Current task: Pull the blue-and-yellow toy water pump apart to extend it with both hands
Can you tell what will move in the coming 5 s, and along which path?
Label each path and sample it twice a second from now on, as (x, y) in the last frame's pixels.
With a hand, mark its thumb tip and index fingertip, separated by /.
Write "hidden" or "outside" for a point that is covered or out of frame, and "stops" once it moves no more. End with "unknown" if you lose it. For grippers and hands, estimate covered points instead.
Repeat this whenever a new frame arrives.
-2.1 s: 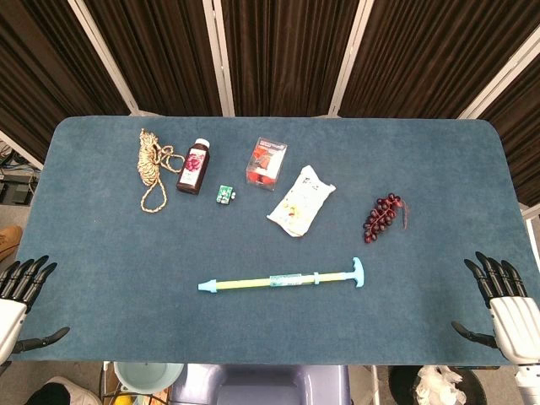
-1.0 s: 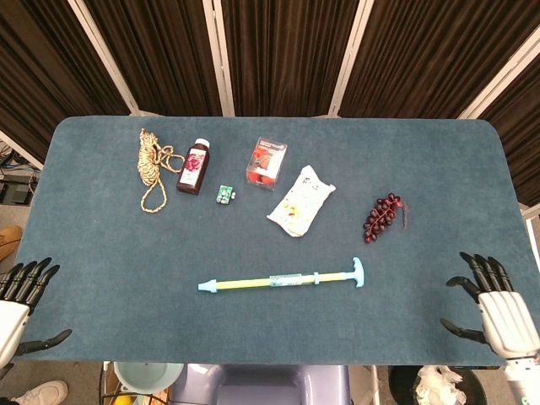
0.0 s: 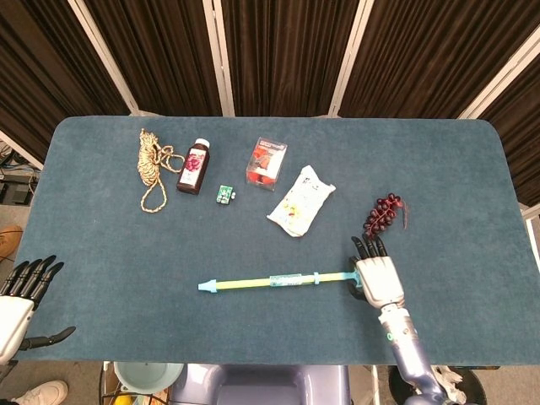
blue-and-yellow toy water pump: (283, 280) (283, 280) (282, 281) (282, 281) (284, 266) (281, 266) (282, 265) (284, 265) (282, 267) stops
left robot hand: (75, 327)/(63, 263) (75, 327)/(63, 262) (76, 327)/(63, 262) (76, 327)/(63, 262) (82, 321)/(71, 260) (106, 295)/(103, 250) (151, 266)/(149, 235) (183, 260)/(181, 238) (199, 263)/(198, 244) (209, 267)/(207, 249) (212, 269)/(210, 253)
right robot hand: (349, 284)/(353, 269) (343, 279)/(347, 269) (343, 283)/(343, 271) (344, 283)/(345, 272) (342, 284)/(344, 272) (339, 280)/(341, 269) stops

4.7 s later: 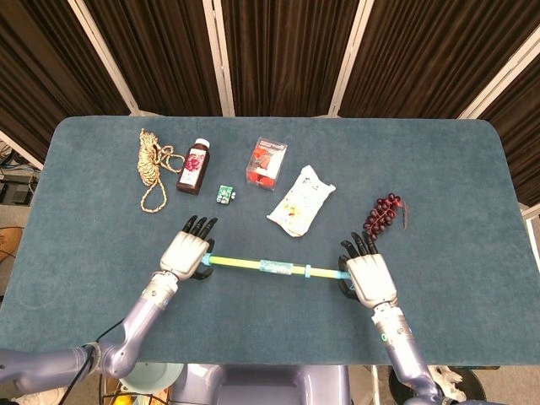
left robot hand: (212, 269)/(210, 251) (213, 268)/(209, 254) (212, 269)/(208, 256) (208, 276)/(202, 262) (194, 283)/(189, 267) (174, 280)/(168, 264) (157, 278)/(150, 262) (150, 278)/(144, 262) (149, 282)/(146, 258) (142, 297)/(149, 239) (115, 305)/(113, 244)
right robot hand: (338, 280)/(341, 269) (338, 280)/(341, 269) (344, 273)/(347, 262) (351, 273)/(354, 262) (361, 271)/(364, 260) (372, 266)/(376, 255) (382, 261)/(387, 251) (391, 260)/(395, 249) (396, 262)/(399, 245) (403, 279)/(403, 230) (409, 284)/(416, 229)

